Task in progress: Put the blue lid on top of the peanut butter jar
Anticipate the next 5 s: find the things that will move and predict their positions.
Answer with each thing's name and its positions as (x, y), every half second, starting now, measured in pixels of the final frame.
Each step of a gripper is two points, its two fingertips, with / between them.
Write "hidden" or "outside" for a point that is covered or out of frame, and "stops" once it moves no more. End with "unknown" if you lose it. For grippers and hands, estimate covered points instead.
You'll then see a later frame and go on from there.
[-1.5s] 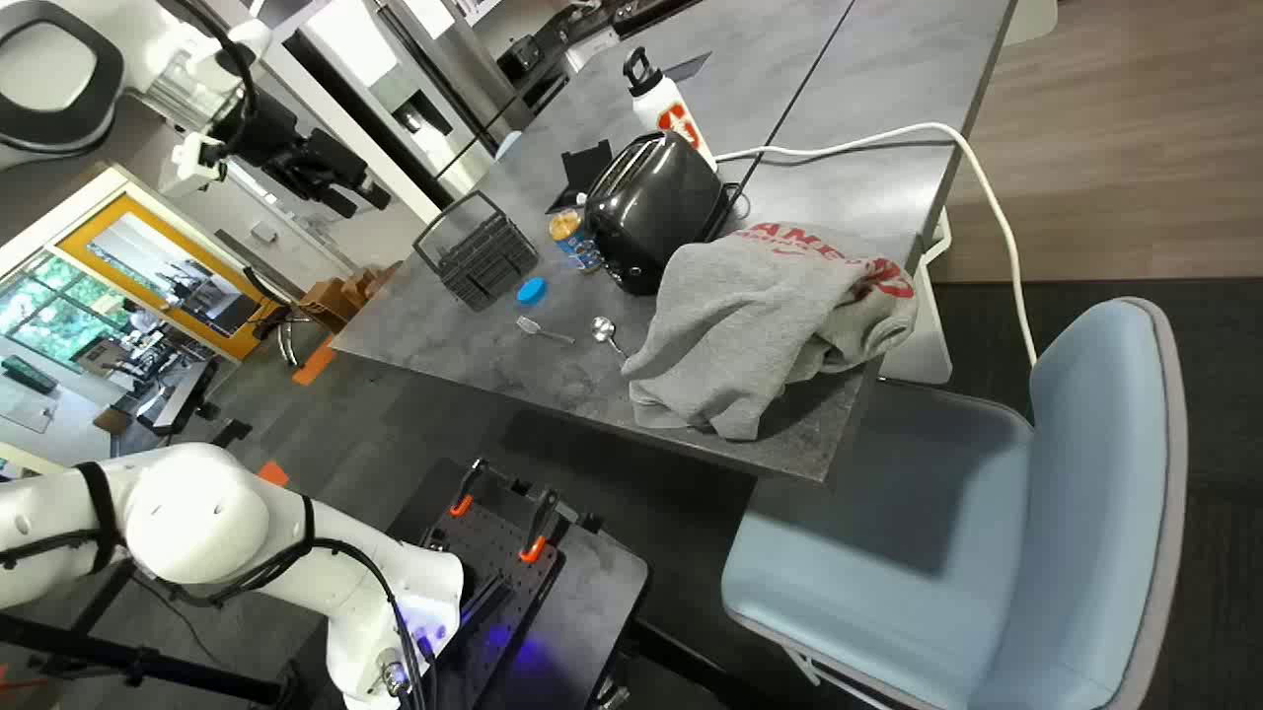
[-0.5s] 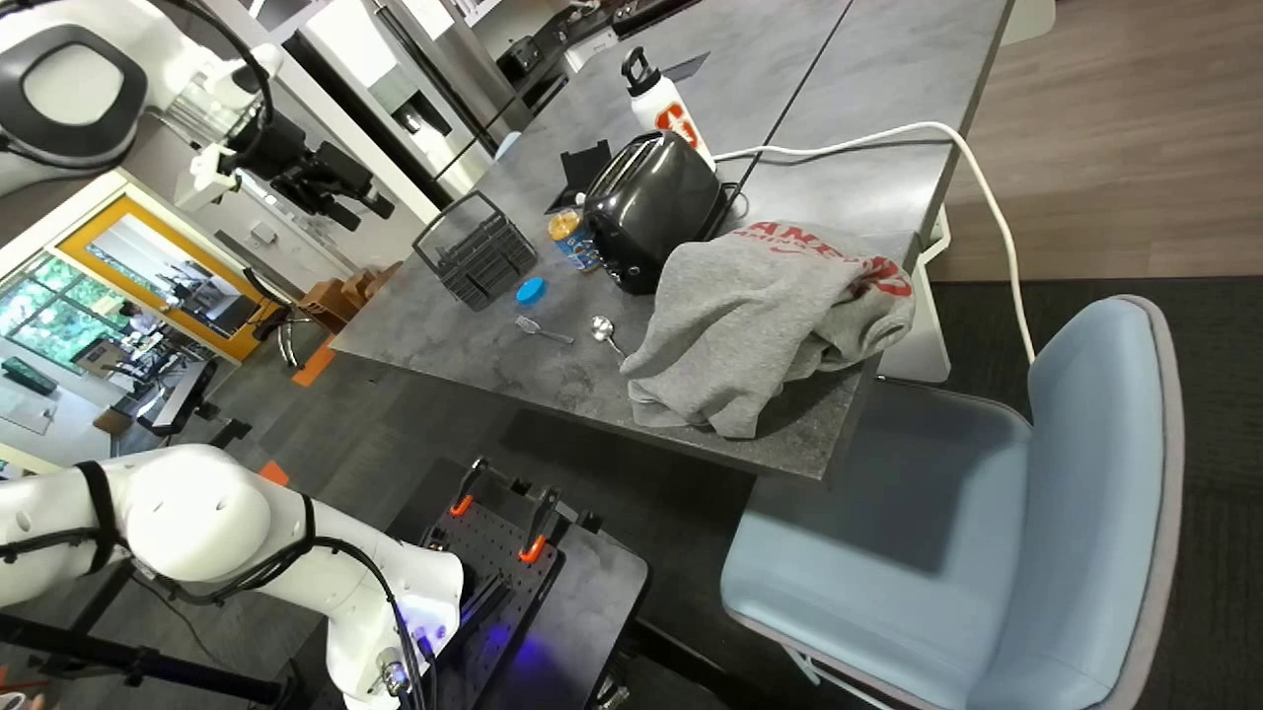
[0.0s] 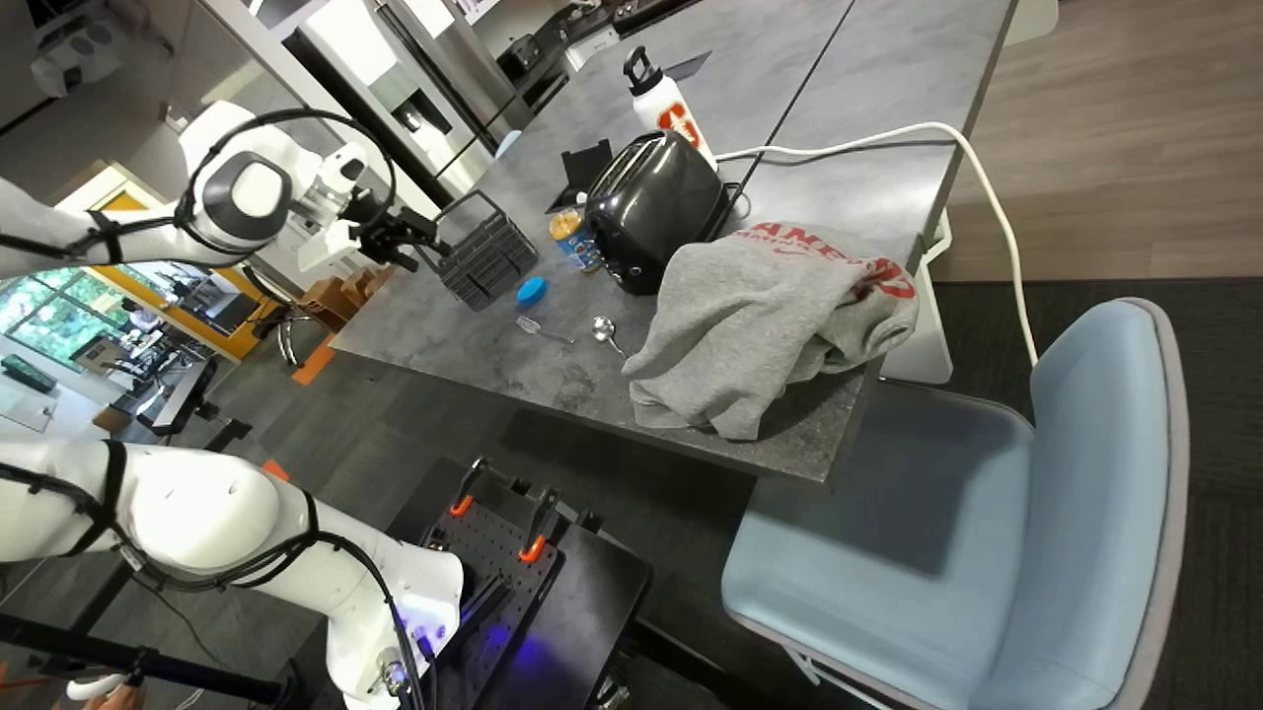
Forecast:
blue lid: (531, 290) (531, 290) (531, 290) (531, 290) (531, 290) (531, 290) (531, 290) (531, 291) (518, 280) (500, 262) (481, 245)
gripper: (448, 251)/(418, 266) (480, 282)/(452, 295) (487, 275)/(458, 285) (512, 269)/(485, 277) (521, 283)/(496, 291) (523, 289)/(498, 295) (532, 288)/(508, 294) (539, 287)/(516, 293) (541, 286)/(521, 291) (521, 264)/(502, 271) (488, 239)/(471, 251)

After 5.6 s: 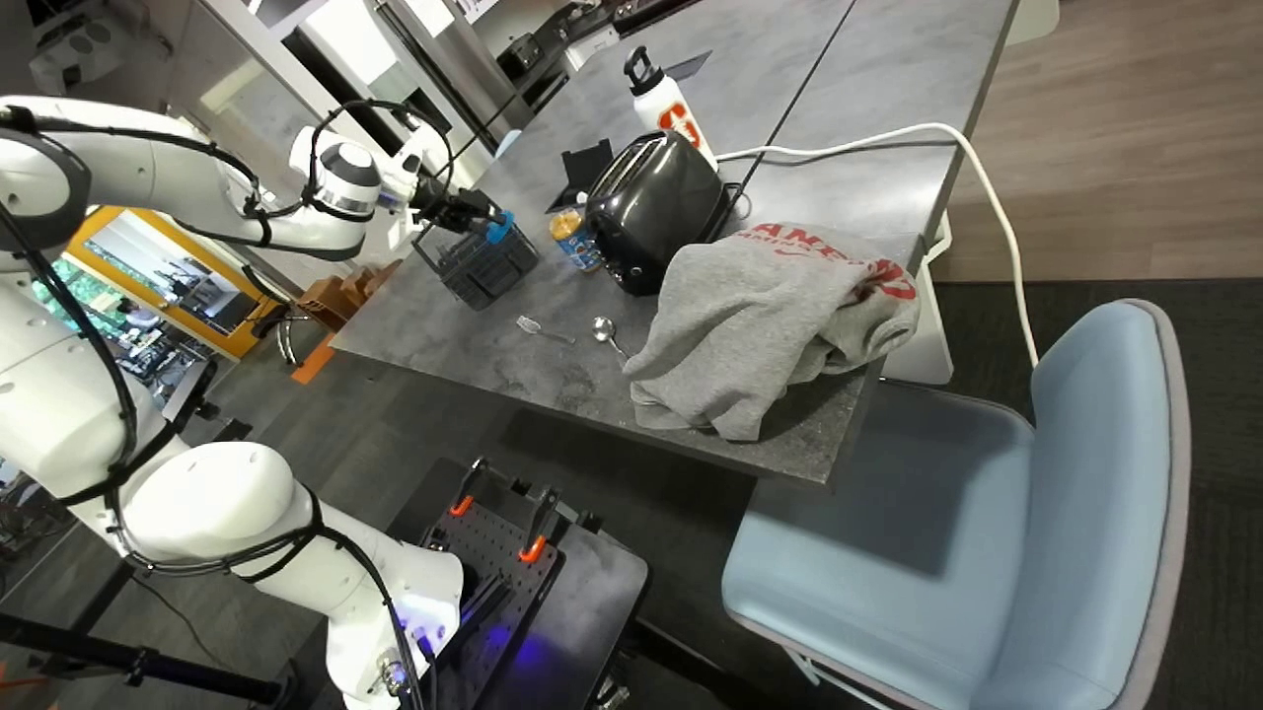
blue lid: (499, 227) (510, 217) (521, 207) (525, 205) (525, 207) (525, 207) (527, 205) (537, 209) (548, 213) stops
gripper: (504, 220)/(490, 232) (528, 195)/(514, 207) (528, 198)/(514, 210) (530, 201)/(514, 213) (531, 201)/(515, 213) (531, 201)/(515, 213) (533, 199)/(516, 211) (554, 193)/(536, 204) (566, 205)/(547, 214) stops

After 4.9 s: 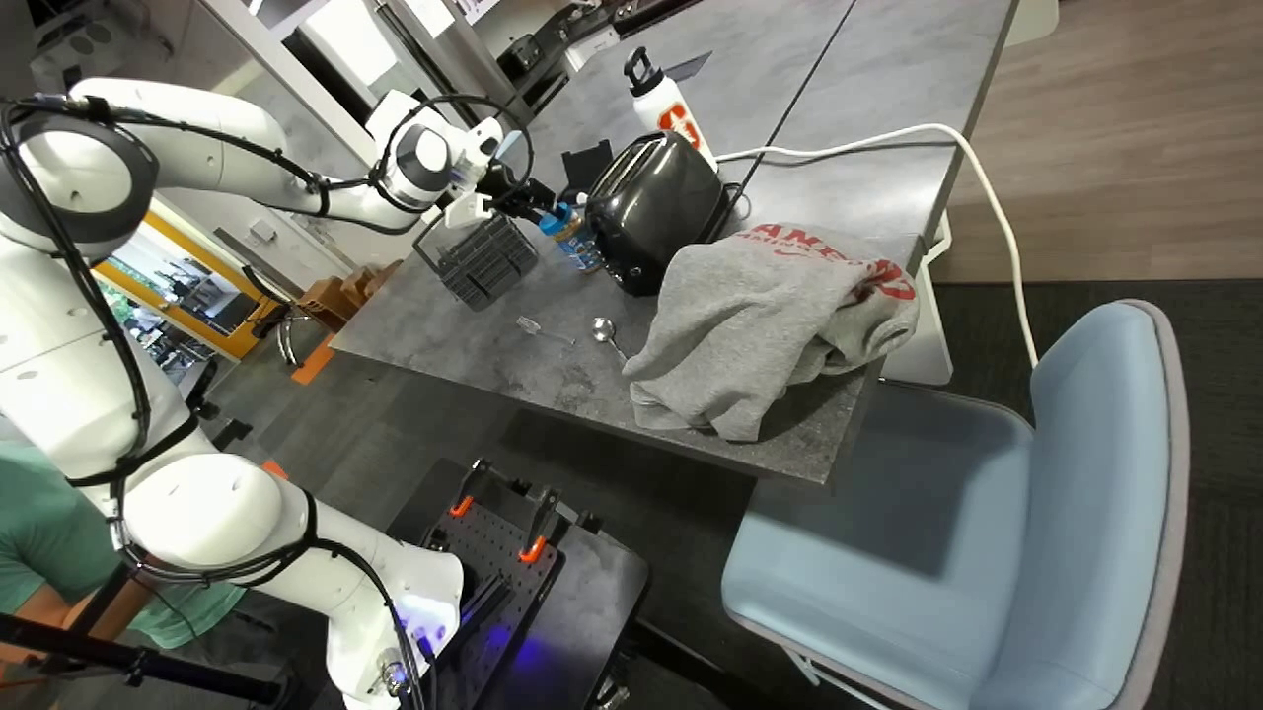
gripper: (563, 214)/(543, 221) (561, 211)/(540, 217) (561, 214)/(540, 220) (559, 212)/(539, 219) (558, 215)/(537, 222) (561, 215)/(540, 222) (562, 209)/(541, 217) (567, 214)/(547, 222) (568, 209)/(545, 220) (546, 198)/(527, 210) (516, 190)/(497, 203)

